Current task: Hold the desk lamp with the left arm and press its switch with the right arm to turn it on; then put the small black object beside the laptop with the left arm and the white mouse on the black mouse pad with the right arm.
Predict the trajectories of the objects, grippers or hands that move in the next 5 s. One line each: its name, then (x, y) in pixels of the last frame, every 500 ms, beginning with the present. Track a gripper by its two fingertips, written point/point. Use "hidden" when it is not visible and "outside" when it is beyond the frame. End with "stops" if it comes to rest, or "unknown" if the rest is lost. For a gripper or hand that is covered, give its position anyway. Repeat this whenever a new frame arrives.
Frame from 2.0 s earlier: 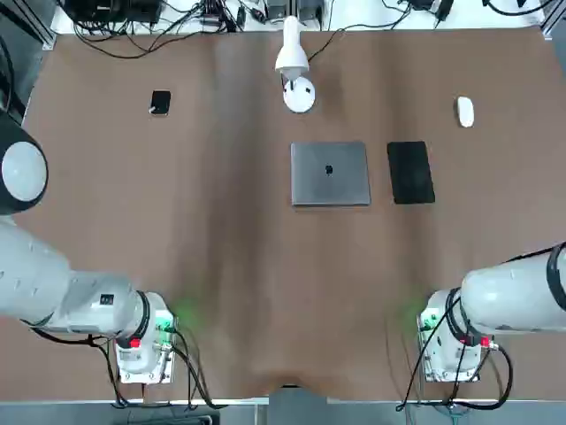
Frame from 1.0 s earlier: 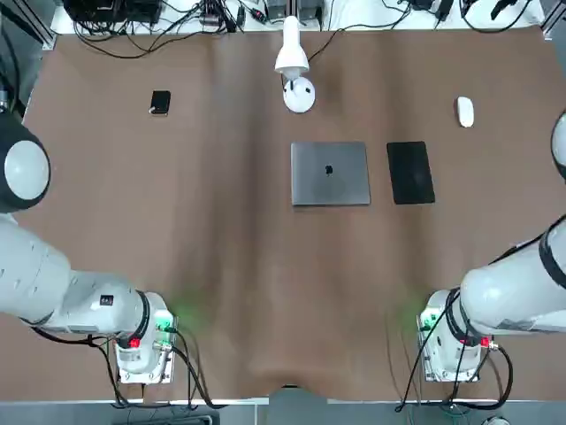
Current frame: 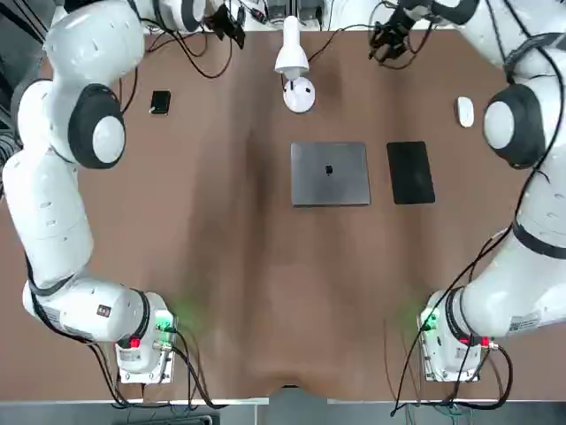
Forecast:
left gripper: (222, 40)/(242, 49) (251, 58)/(266, 64) (266, 72)/(279, 76) (277, 85)/(289, 86) (282, 91)/(293, 91) (283, 93)/(293, 91) stops
right gripper: (370, 58)/(380, 65) (328, 67)/(334, 71) (315, 72)/(319, 75) (309, 76)/(313, 80) (306, 82)/(310, 85) (306, 88)/(309, 90) (306, 88)/(309, 91) (307, 88)/(309, 91) (315, 81)/(318, 84) (334, 62)/(338, 65) (373, 46)/(389, 50)

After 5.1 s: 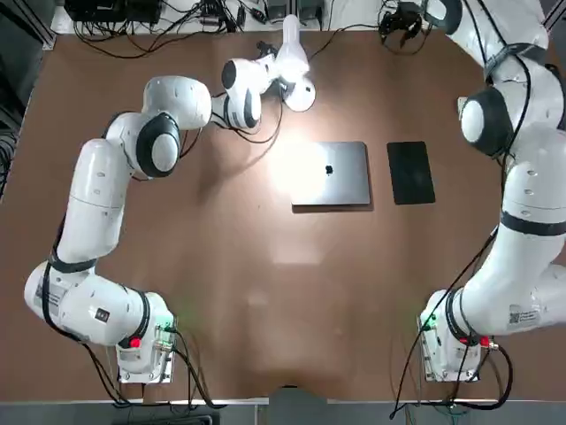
white computer mouse: (465, 112) (465, 112) (465, 112) (465, 112) (465, 112) (465, 112) (465, 112) (464, 112) (460, 112) (448, 109) (434, 127)
left gripper: (284, 96)/(296, 89) (265, 86)/(277, 89) (228, 72)/(246, 75) (185, 46)/(206, 48) (149, 48)/(171, 49) (133, 73)/(156, 72) (138, 93)/(159, 90) (144, 98)/(165, 95) (145, 99)/(166, 97) (147, 101)/(167, 98) (149, 102)/(169, 100)
right gripper: (382, 43)/(401, 47) (422, 41)/(444, 40) (435, 49)/(458, 47) (463, 80)/(486, 77) (466, 118)/(488, 116) (457, 114)/(480, 112) (456, 111)/(478, 110) (453, 111)/(474, 110) (450, 109)/(470, 109) (438, 105)/(456, 104) (424, 124)/(443, 122)

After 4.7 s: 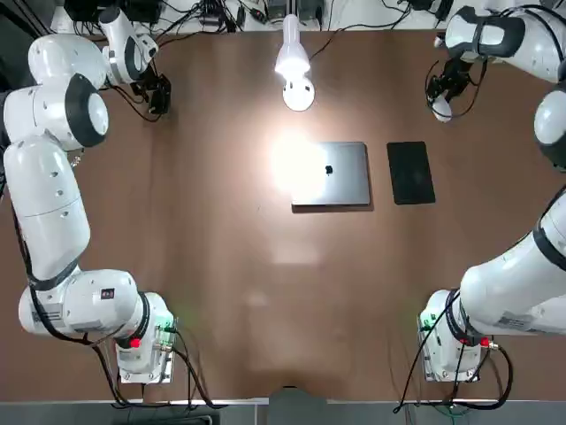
small black box: (160, 103) (160, 103) (160, 103) (169, 106) (184, 111) (198, 116) (222, 137) (247, 164) (251, 172) stops
white computer mouse: (440, 106) (430, 142) (420, 154) (417, 159) stops
left gripper: (148, 102)/(168, 99) (149, 103)/(170, 101) (150, 103)/(171, 102) (159, 107)/(180, 105) (173, 112)/(195, 110) (188, 117)/(209, 114) (212, 138)/(233, 135) (237, 164)/(258, 162) (241, 172)/(263, 170) (242, 174)/(264, 172) (236, 160)/(259, 157)
right gripper: (430, 103)/(448, 101) (420, 138)/(439, 135) (411, 150)/(429, 147) (416, 128)/(437, 127) (432, 86)/(456, 86) (447, 43)/(475, 44) outside outside outside outside outside

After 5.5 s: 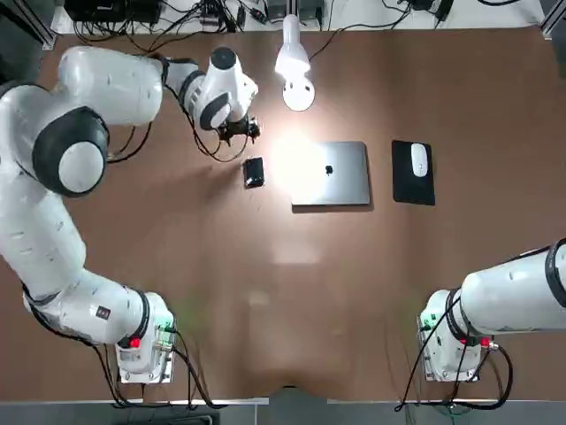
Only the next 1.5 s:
left gripper: (229, 146)/(254, 143) (198, 112)/(223, 108) (158, 51)/(187, 49) outside

